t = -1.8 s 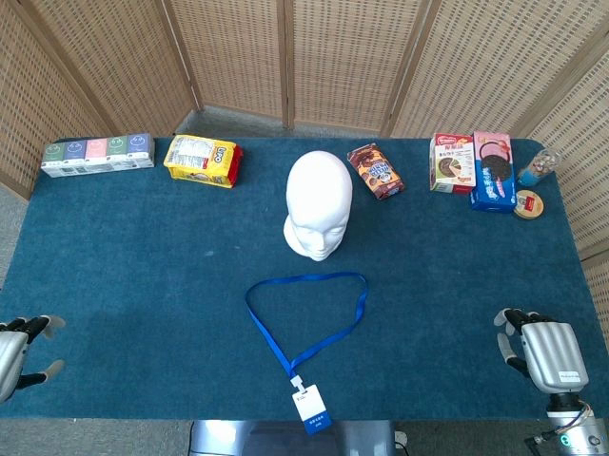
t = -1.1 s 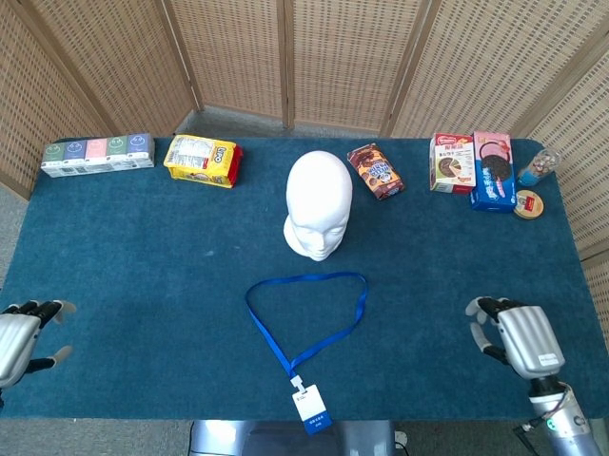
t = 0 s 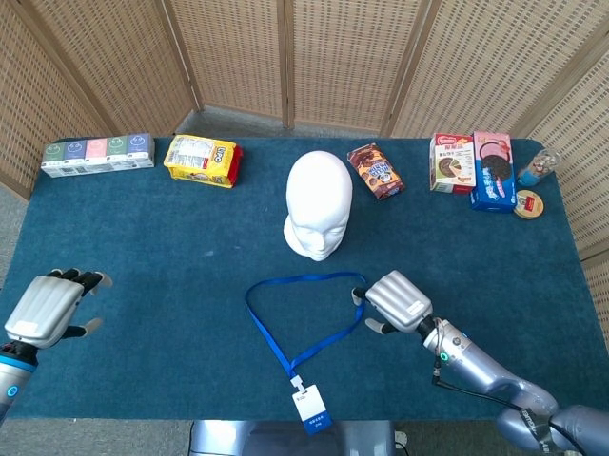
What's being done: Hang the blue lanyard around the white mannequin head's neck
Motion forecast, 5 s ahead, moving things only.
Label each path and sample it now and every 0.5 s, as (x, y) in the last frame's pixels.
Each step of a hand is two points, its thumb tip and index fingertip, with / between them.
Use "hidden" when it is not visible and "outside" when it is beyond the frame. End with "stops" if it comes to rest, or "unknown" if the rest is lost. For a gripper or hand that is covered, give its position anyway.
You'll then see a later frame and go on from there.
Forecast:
left robot hand: (100, 321)/(110, 284) (106, 320)/(119, 283) (112, 320)/(125, 284) (114, 323)/(128, 287) (114, 325)/(128, 290) (115, 326)/(129, 291) stops
right robot hand: (367, 321)/(357, 303) (366, 314)/(354, 297) (364, 310)/(350, 293) (363, 310)/(345, 292) (363, 308)/(344, 290) (363, 306)/(345, 289) (363, 304)/(348, 291) (364, 303)/(350, 292) (366, 304)/(355, 293) stops

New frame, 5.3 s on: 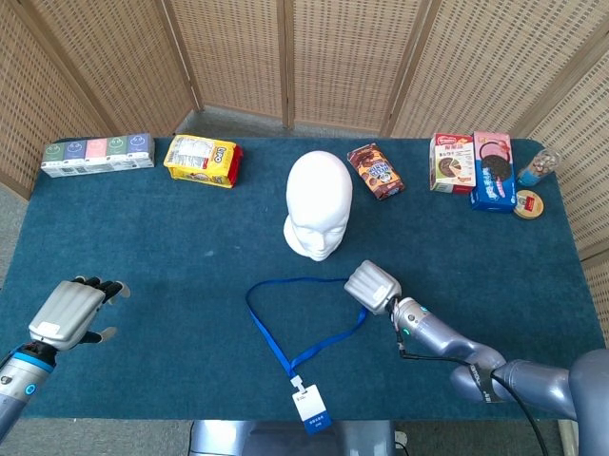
left robot hand: (115, 330)/(128, 294) (116, 328)/(129, 294) (118, 327)/(133, 292) (120, 327)/(134, 291) (122, 327)/(136, 290) (122, 326)/(138, 289) (123, 326)/(140, 287) (130, 325)/(149, 288) (141, 323)/(162, 290) (178, 323)/(204, 298) (213, 324)/(238, 310)

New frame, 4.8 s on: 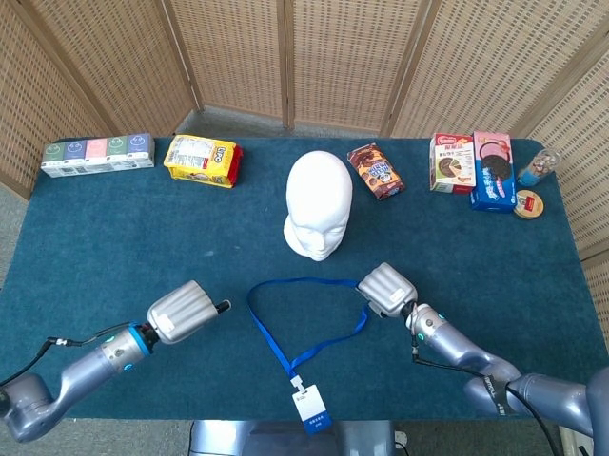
blue lanyard with badge: (308, 347) (309, 346) (309, 346) (310, 346) (310, 346) (310, 346) (310, 346) (311, 345) (310, 343) (307, 336) (299, 323)
left robot hand: (203, 324)/(229, 307) (231, 325)/(255, 315) (246, 323)/(264, 315) (256, 323)/(273, 313) (262, 323)/(278, 312) (263, 324)/(278, 313) (265, 323)/(275, 315) (266, 321)/(273, 315) (264, 319)/(272, 312) (258, 315)/(270, 306) (245, 305)/(262, 293)

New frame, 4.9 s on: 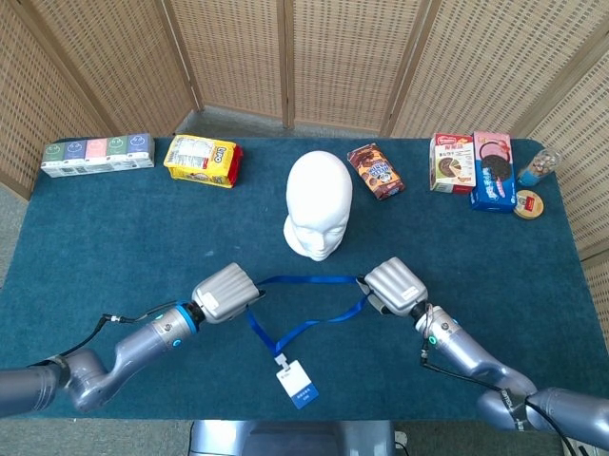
blue lanyard with badge: (300, 326) (292, 302) (290, 269) (288, 242) (283, 229) (275, 227) (272, 201) (276, 188) (283, 185) (295, 181) (313, 178)
left robot hand: (246, 308)/(263, 295) (239, 289)/(255, 277) (237, 263)/(252, 249) (237, 238)/(250, 223) (237, 216)/(247, 202) (236, 196)/(243, 182) (236, 175)/(243, 163) (245, 160)/(252, 149) (254, 158)/(260, 147) (268, 161)/(274, 149) (281, 164)/(287, 153)
right robot hand: (369, 295)/(364, 288) (365, 284)/(360, 277) (356, 259)/(351, 249) (346, 234)/(342, 223) (340, 215)/(336, 204) (330, 196)/(325, 185) (320, 175)/(315, 163) (319, 157)/(314, 146) (331, 150)/(327, 139) (358, 145)/(354, 135) (386, 143)/(383, 134)

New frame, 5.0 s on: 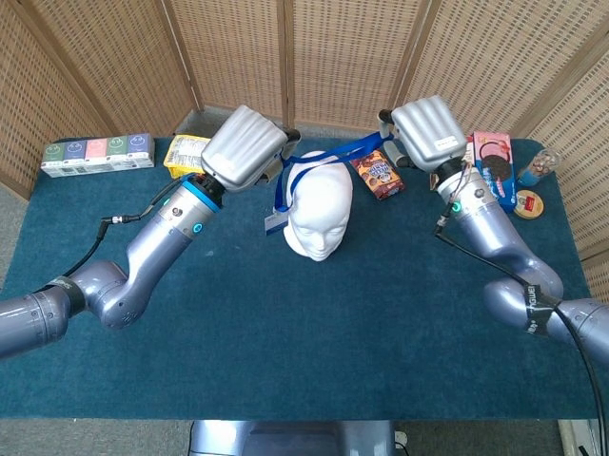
blue lanyard with badge: (314, 178) (327, 178) (332, 182) (331, 187) (325, 191) (320, 196) (318, 199) (320, 208) (326, 219) (330, 240) (333, 254)
left robot hand: (282, 164)/(287, 153) (294, 169)/(300, 159) (283, 174)/(289, 163) (272, 182)/(279, 172) (260, 187)/(266, 176) (256, 192)/(262, 181) (253, 195)/(259, 184) (252, 204)/(257, 189) (251, 207)/(255, 191) (246, 206)/(251, 190) (243, 205)/(245, 190)
right robot hand: (387, 143)/(384, 134) (402, 150)/(399, 140) (406, 159)/(403, 148) (410, 172)/(407, 162) (406, 183)/(403, 173) (395, 191)/(391, 180) (394, 193)/(390, 182) (396, 196)/(393, 183) (392, 200)/(394, 187) (378, 203)/(387, 187) (375, 199)/(383, 180)

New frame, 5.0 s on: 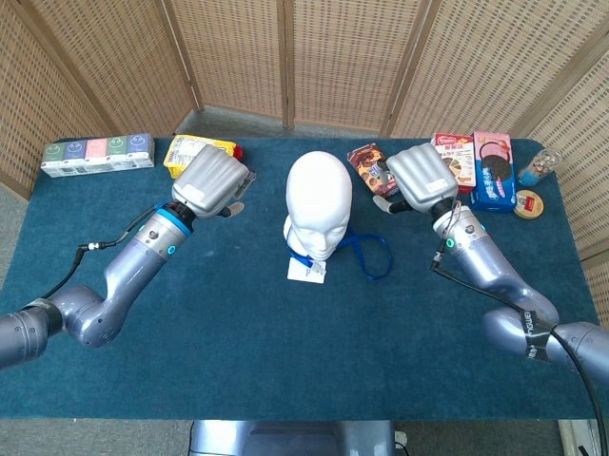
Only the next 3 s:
left robot hand: (243, 205)/(245, 190) (220, 218)/(207, 203) (167, 251)/(149, 238) (106, 302)/(85, 292) (77, 345)/(55, 338) (75, 364)/(53, 359) (68, 361)/(45, 356)
right robot hand: (375, 199)/(383, 180) (402, 198)/(414, 183) (429, 227)/(441, 219) (465, 271)/(479, 267) (483, 305)/(498, 304) (492, 325)/(507, 326) (496, 329)/(511, 331)

